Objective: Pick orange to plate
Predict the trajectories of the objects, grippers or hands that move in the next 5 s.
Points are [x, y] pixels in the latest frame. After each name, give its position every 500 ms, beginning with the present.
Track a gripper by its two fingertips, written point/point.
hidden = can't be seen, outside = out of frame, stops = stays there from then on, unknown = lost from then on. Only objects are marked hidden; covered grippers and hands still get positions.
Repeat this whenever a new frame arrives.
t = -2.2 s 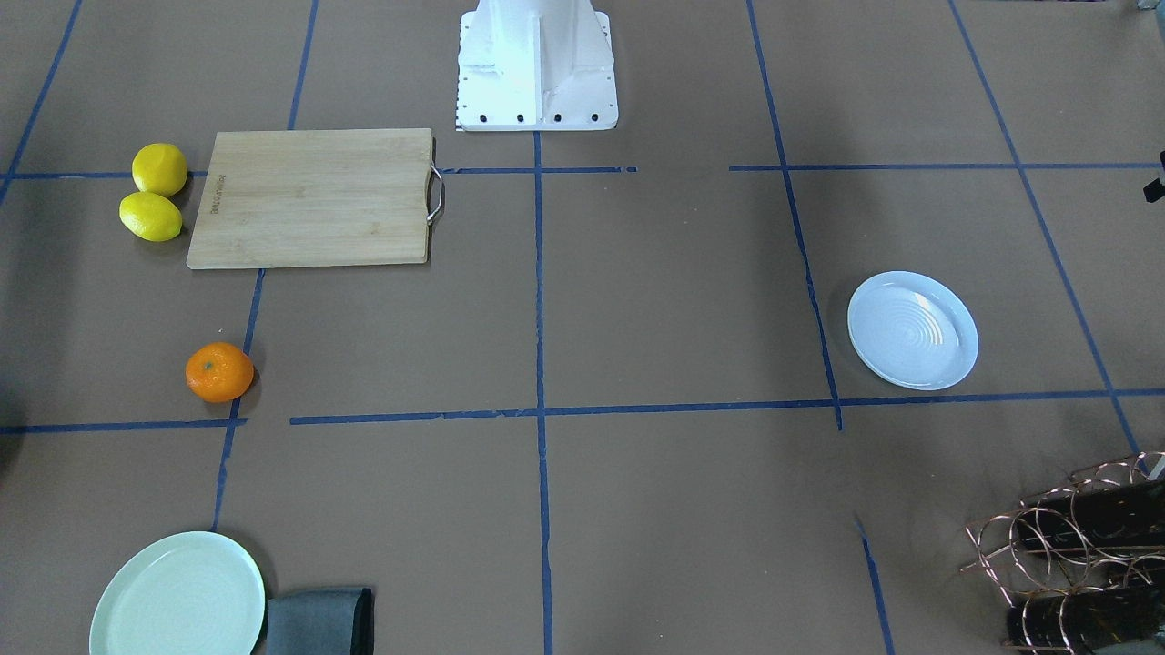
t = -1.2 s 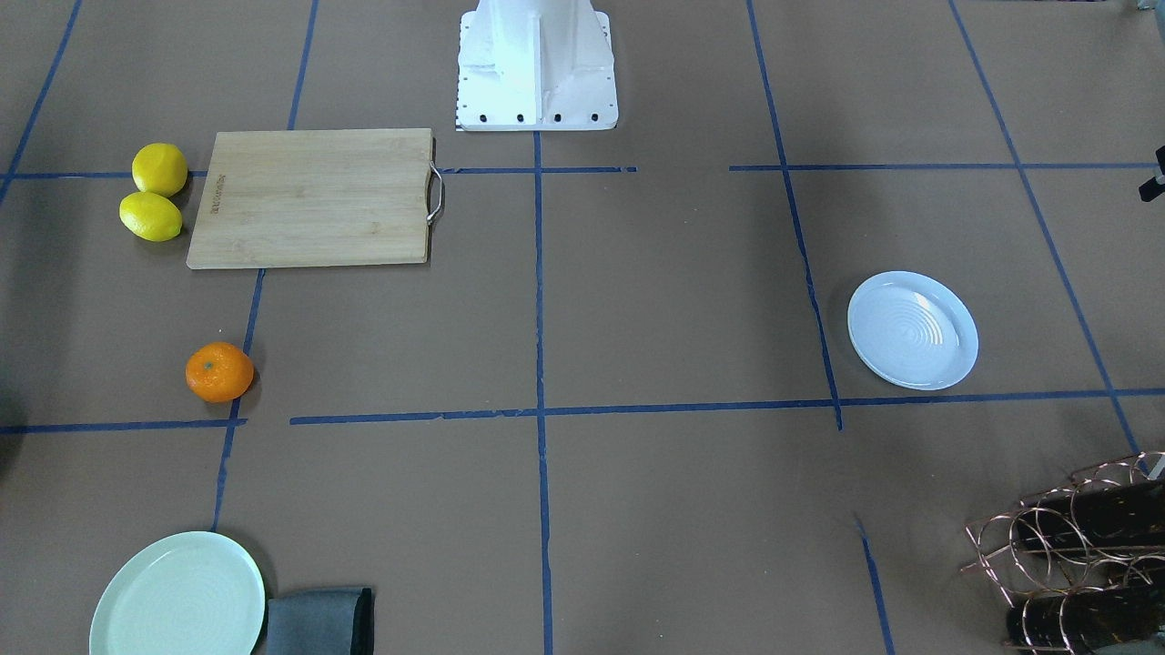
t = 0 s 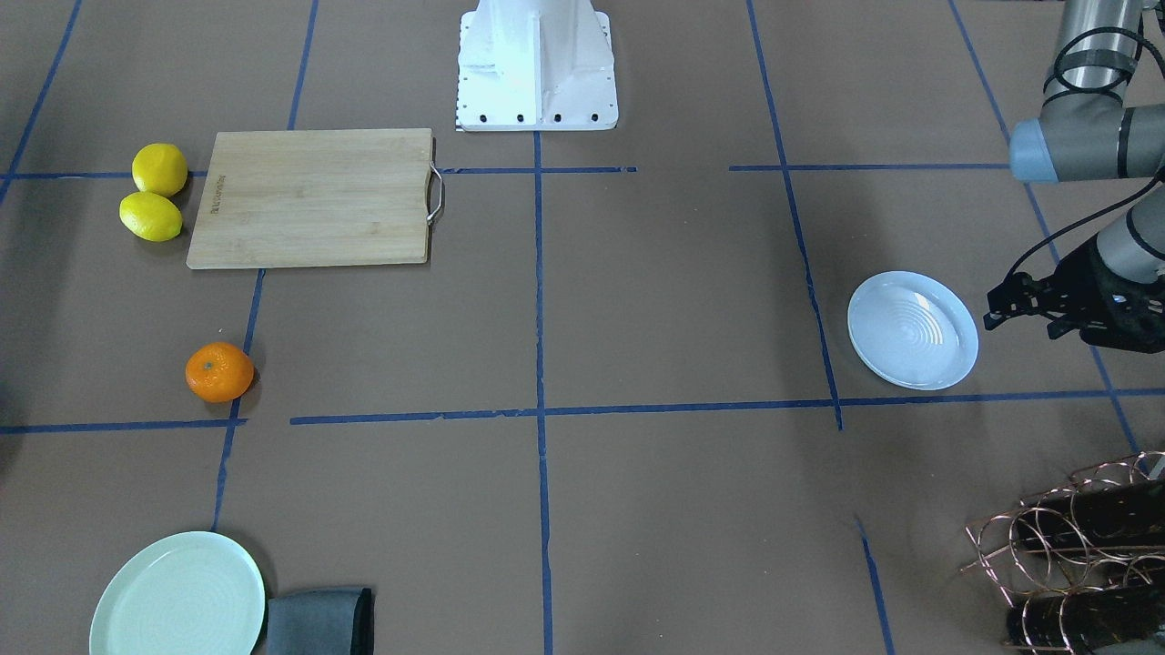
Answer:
pale blue plate: [912, 329] [912, 329] [912, 329] [912, 329] [910, 326] [882, 311] [790, 278] [618, 273] [548, 281] [542, 288] [537, 295]
robot's left gripper: [1048, 331]/[987, 321] [1014, 342]/[961, 333] [1004, 338]/[958, 330] [998, 337]/[953, 328] [985, 334]/[945, 326] [949, 326]/[945, 325] [857, 291]/[855, 290] [680, 277]/[679, 277] [609, 280]/[607, 280] [601, 288]/[597, 288] [613, 286]/[578, 279]
robot's right gripper: outside outside outside outside outside outside outside outside outside [67, 293]/[2, 306] [187, 317]/[121, 325]

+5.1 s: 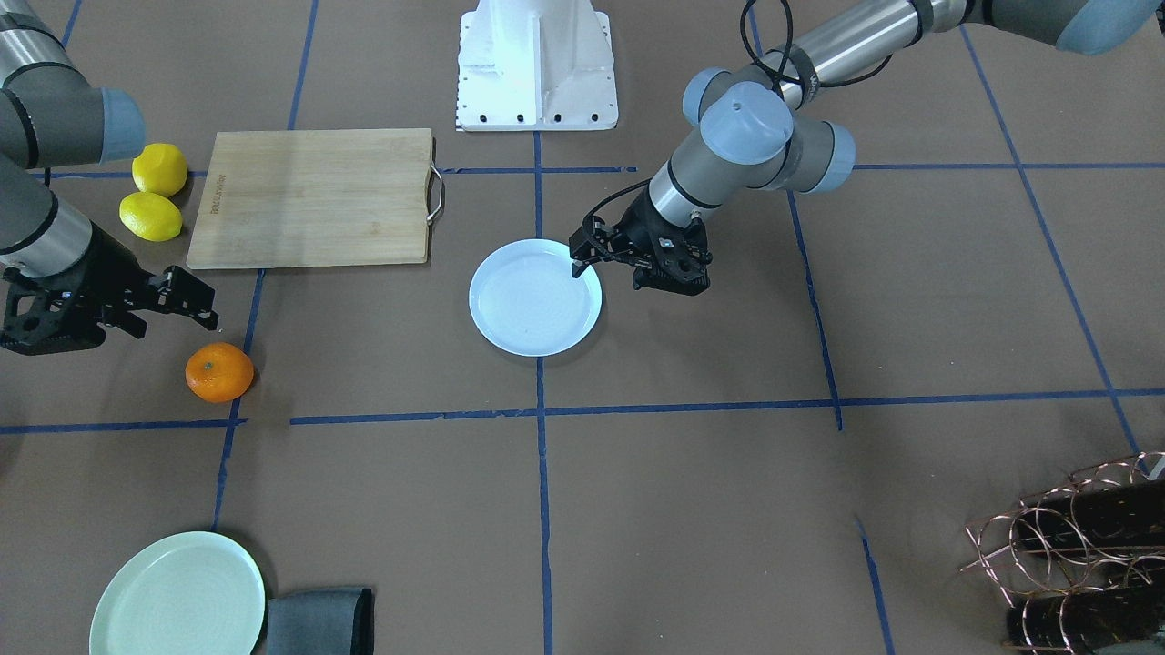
orange: [218, 373] [218, 373] [218, 373] [224, 372] [275, 358] [376, 331] [477, 304] [526, 292] [530, 293] stops
robot's left gripper: [626, 285]/[578, 275] [644, 284]/[589, 273] [646, 285]/[590, 273] [666, 280]/[610, 267] [755, 282]/[698, 265] [913, 288]/[851, 265] [986, 283]/[919, 260] [988, 282]/[922, 259] [988, 282]/[921, 259] [988, 281]/[921, 258] [1012, 276]/[944, 252]
robot's right gripper: [212, 324]/[146, 332] [245, 357]/[177, 361] [256, 368]/[189, 371] [251, 373]/[197, 375] [308, 365]/[255, 366] [474, 319]/[425, 318] [548, 294]/[499, 294] [554, 292]/[507, 292] [557, 296]/[510, 296] [563, 294]/[504, 294] [452, 267]/[390, 269]

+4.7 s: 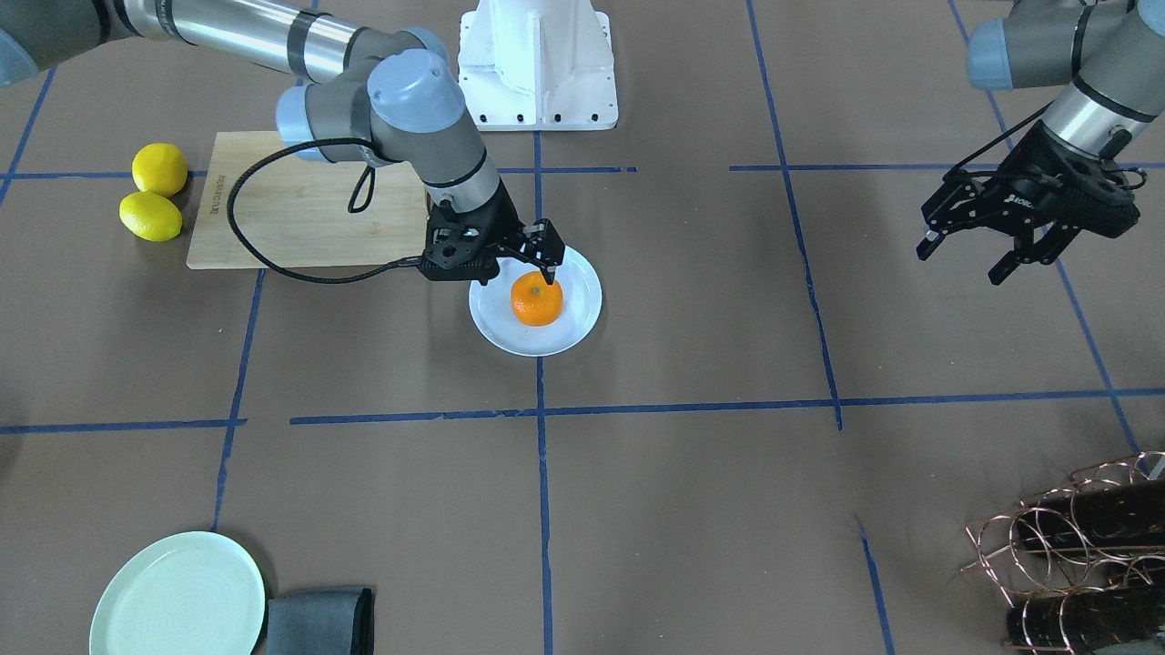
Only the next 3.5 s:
robot's left gripper: [989, 280]/[923, 257] [1045, 269]/[976, 242] [1128, 259]/[1055, 234] outside/[1161, 226] outside/[1159, 218] outside/[1150, 219] outside outside
robot's right gripper: [548, 282]/[487, 283] [333, 271]/[270, 275] [76, 294]/[3, 310] outside outside stops

